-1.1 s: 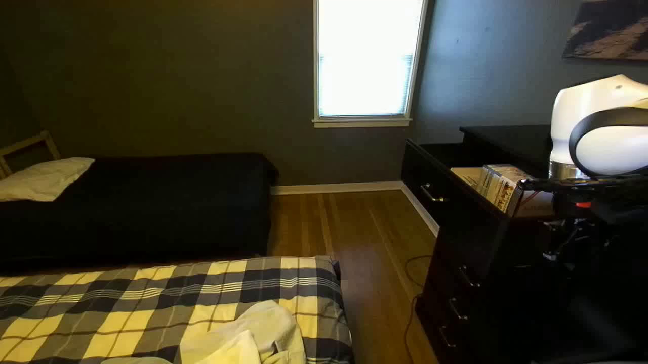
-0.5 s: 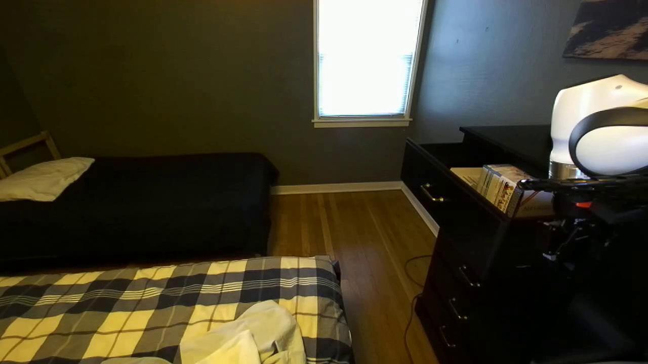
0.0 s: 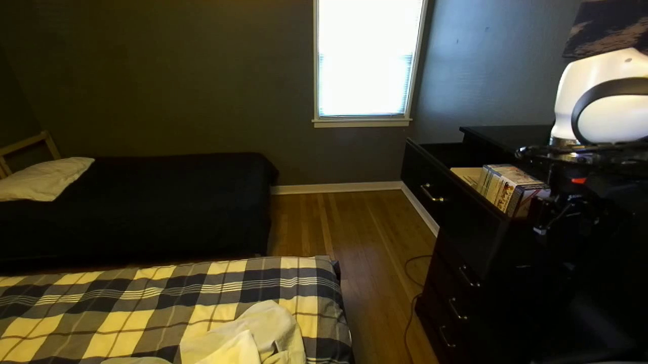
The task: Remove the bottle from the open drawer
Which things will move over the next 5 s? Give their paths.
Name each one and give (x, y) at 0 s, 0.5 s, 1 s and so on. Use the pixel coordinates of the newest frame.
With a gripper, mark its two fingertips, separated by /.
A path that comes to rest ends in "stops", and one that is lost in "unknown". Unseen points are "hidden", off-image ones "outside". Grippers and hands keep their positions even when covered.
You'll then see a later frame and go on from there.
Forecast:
gripper: (583, 235)/(545, 244) (564, 185)/(524, 186) (528, 169)/(490, 163) (493, 161)/(463, 151) (477, 159)/(457, 148) (473, 158)/(455, 147) (471, 163)/(452, 153) (462, 169)/(445, 160) (455, 177)/(439, 168) (448, 179)/(435, 170) (443, 178)/(431, 167)

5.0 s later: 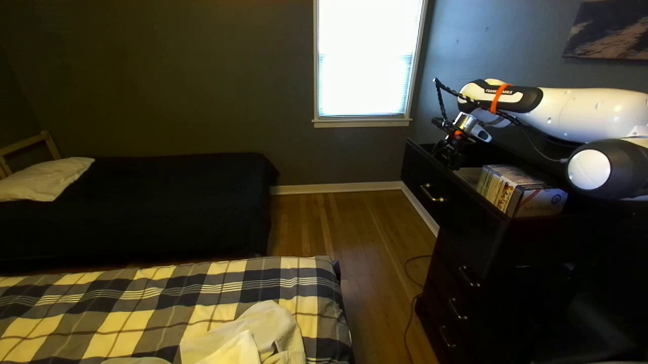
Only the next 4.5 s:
small clear bottle: hidden hidden hidden (456, 155) (489, 129) (520, 121) (526, 129) (530, 133) stops
gripper: (443, 178)/(431, 167) (441, 181)/(430, 170) (437, 180)/(431, 174) (456, 158)/(450, 154) (492, 125)/(488, 122) (528, 116)/(527, 114) (532, 126)/(535, 124) (526, 125)/(532, 121) (522, 112)/(520, 105) (524, 106)/(508, 99)

